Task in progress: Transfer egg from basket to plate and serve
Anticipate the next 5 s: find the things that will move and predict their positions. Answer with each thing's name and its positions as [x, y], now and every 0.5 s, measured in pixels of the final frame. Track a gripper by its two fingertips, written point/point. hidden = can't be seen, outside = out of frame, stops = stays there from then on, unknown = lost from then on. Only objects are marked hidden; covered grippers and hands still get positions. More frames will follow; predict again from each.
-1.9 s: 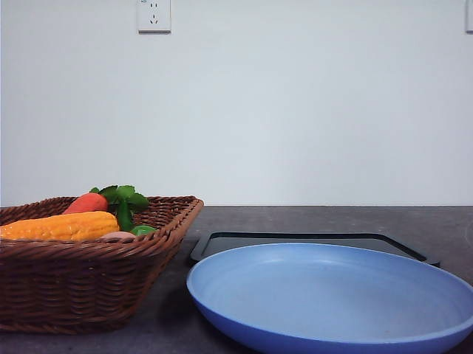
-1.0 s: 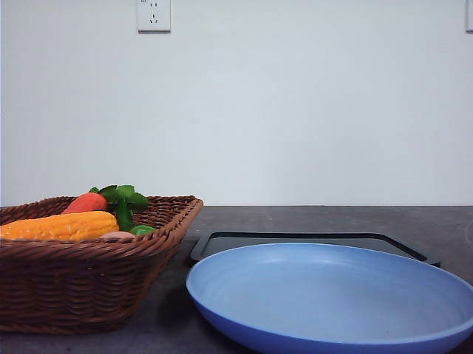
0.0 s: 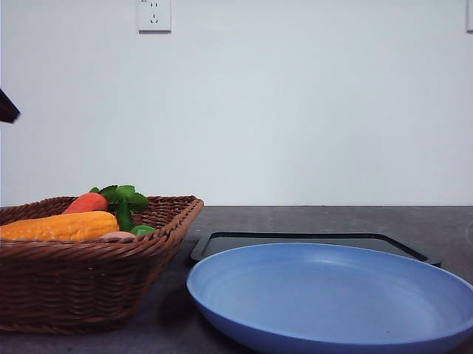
blue plate: [333, 299] [333, 299] [333, 299] [346, 280] [359, 261] [376, 213] [386, 183] [387, 180] [363, 183] [323, 188] [282, 194]
brown egg: [117, 250] [117, 250] [117, 250] [117, 250] [117, 250] [117, 250] [117, 250] [109, 250] [130, 231] [174, 202] [218, 172]
robot's left gripper: [20, 115]/[20, 115] [50, 139]/[73, 110] [50, 140]/[73, 111] [50, 140]/[73, 111] [50, 146]/[82, 106] [67, 218]/[107, 191] [103, 264]/[142, 243] [111, 266]/[130, 256] [121, 215]/[137, 205] [234, 92]/[249, 76] [238, 155]/[258, 150]
robot's right gripper: outside [456, 158]/outside [448, 225]/outside [411, 266]/[419, 271] [428, 257]/[428, 257] [472, 185]/[472, 185] outside outside outside [423, 181]/[423, 181] [362, 166]/[362, 166]

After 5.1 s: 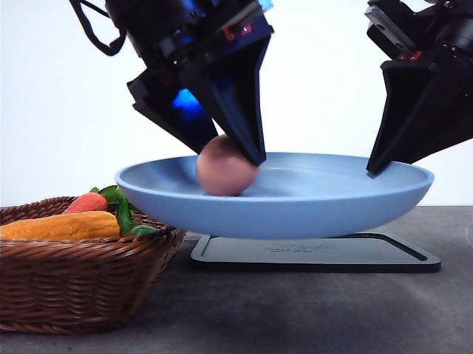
blue plate: [274, 195] [283, 193] [285, 215] [287, 233] [291, 235] [295, 237] stops
brown egg: [227, 166] [207, 167] [275, 202] [331, 230] [336, 232] [342, 233] [342, 233] [341, 233] [344, 233] stops
robot's left gripper: [234, 167]/[261, 163] [215, 132]/[244, 121] outside outside outside outside [95, 50]/[95, 50] [38, 99]/[38, 99] outside outside outside
robot's right gripper: [362, 167]/[362, 167] [368, 177]/[368, 177] [365, 194]/[365, 194] [352, 224]/[352, 224] [351, 221]/[364, 229] [397, 170]/[408, 176] [408, 106]/[408, 106] [420, 111]/[420, 111] [427, 129]/[427, 129] stops

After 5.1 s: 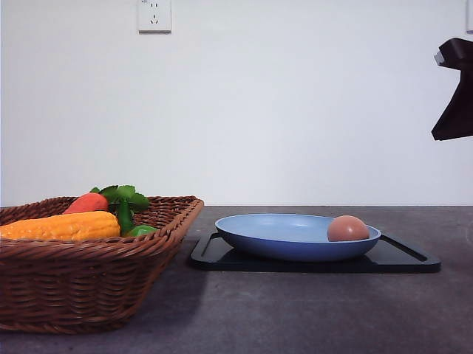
robot's right gripper: [427, 129]/[427, 129] [427, 129]/[427, 129] [427, 129]/[427, 129] [443, 118]/[443, 118] outside outside outside stops

